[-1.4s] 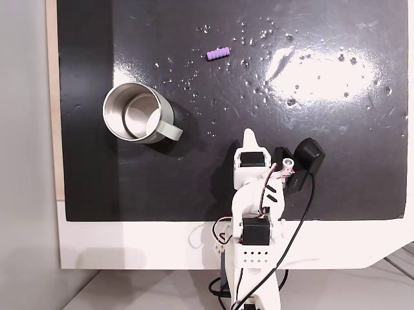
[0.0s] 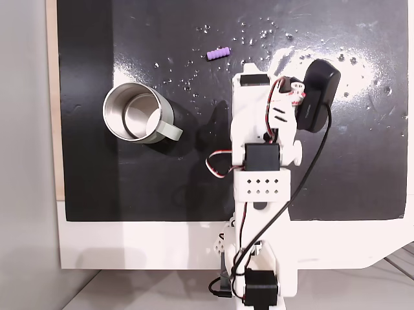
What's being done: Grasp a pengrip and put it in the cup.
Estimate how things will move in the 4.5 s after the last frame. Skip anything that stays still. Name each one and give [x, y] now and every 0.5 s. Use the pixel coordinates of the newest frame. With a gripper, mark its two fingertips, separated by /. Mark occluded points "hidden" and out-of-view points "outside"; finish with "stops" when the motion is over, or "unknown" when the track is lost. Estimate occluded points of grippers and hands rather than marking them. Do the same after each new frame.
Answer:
gripper: [246, 70]/[246, 70] [236, 53]/[236, 53] [229, 59]/[230, 47] [223, 58]/[223, 39] [221, 64]/[221, 51] [222, 64]/[222, 63] [212, 49]/[212, 48] [177, 69]/[176, 68] [142, 101]/[142, 101] [134, 112]/[121, 98]

